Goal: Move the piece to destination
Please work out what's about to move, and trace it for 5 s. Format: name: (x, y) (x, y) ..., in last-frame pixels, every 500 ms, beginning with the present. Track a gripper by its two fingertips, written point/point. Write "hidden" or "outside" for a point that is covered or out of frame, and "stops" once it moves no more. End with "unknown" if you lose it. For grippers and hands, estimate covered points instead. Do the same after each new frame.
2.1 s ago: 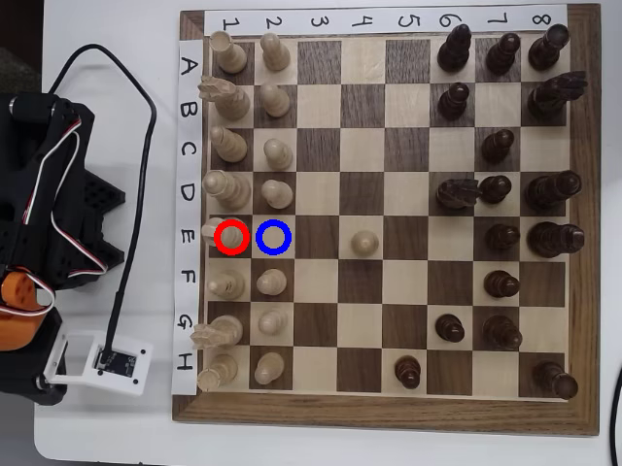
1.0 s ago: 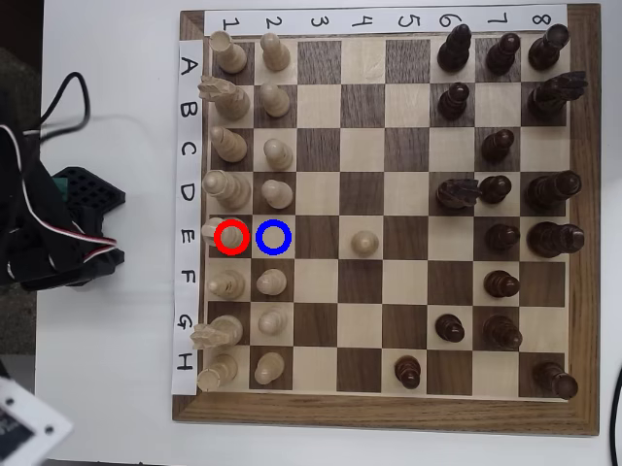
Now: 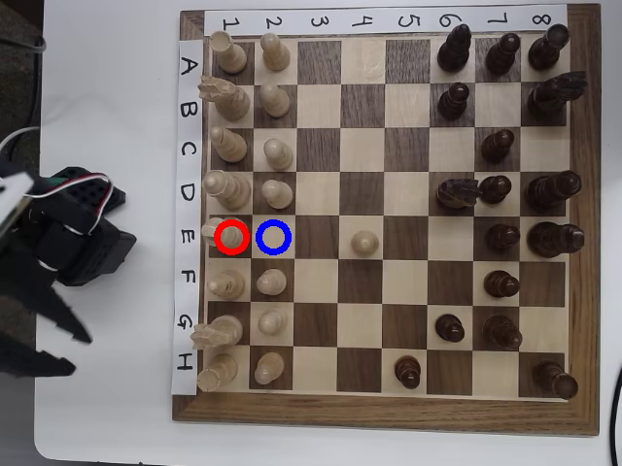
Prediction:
gripper: (113, 351)/(102, 373) (179, 285)/(173, 317) (206, 263)/(204, 279) (211, 242)/(209, 270) (211, 242)/(209, 274) (217, 209)/(215, 245) (215, 217)/(211, 262) (210, 219)/(207, 259) (209, 213)/(208, 253) (220, 212)/(220, 251) (225, 216)/(225, 254)

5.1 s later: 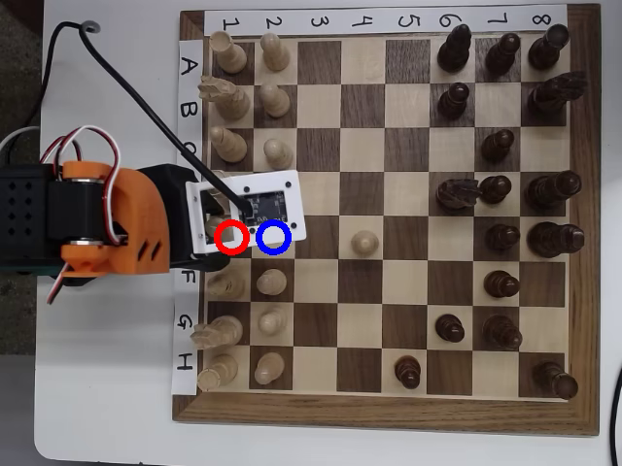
gripper: (226, 216)/(225, 254) (225, 217)/(225, 253) (226, 218)/(226, 245) (226, 221)/(226, 234) (231, 221)/(231, 251) (223, 221)/(223, 253) (222, 221)/(222, 245) (226, 222)/(226, 251) (223, 221)/(223, 253) (221, 222)/(221, 252) (220, 224)/(219, 248)

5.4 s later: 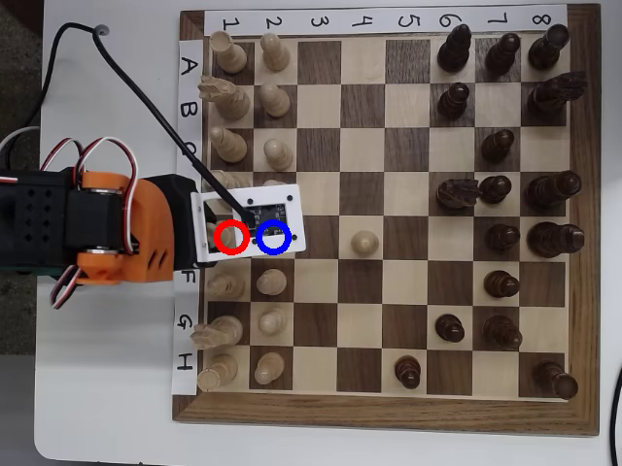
white chess king: (224, 234) (226, 235) (228, 236) (241, 234) (254, 232) (265, 232) (268, 237) stops
gripper: (216, 224)/(216, 245) (223, 224)/(223, 244) (238, 226)/(238, 247) (252, 226)/(251, 247) (263, 219)/(263, 240) (265, 220)/(265, 241) (267, 225)/(267, 244) (269, 227)/(270, 246) (270, 226)/(272, 271) (273, 221)/(279, 277) (268, 207)/(277, 247)

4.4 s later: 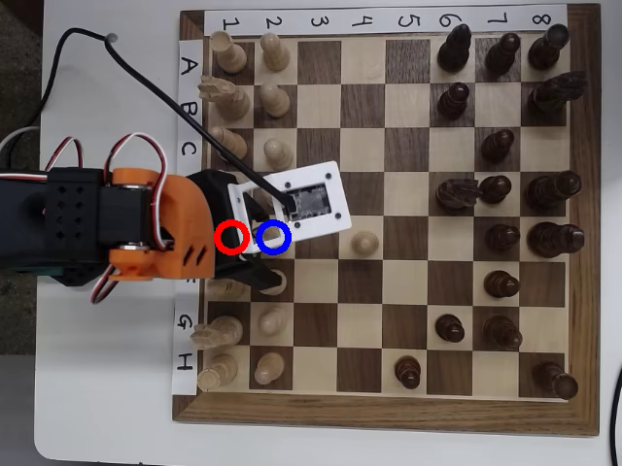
gripper: (272, 221)/(277, 276) (279, 211)/(289, 260) (112, 429)/(112, 429) (5, 464)/outside (29, 444)/(28, 445) (52, 428)/(52, 429) (56, 422)/(56, 422) (58, 417)/(58, 417) (59, 415)/(59, 415) (62, 398)/(62, 398) (62, 398)/(62, 398)

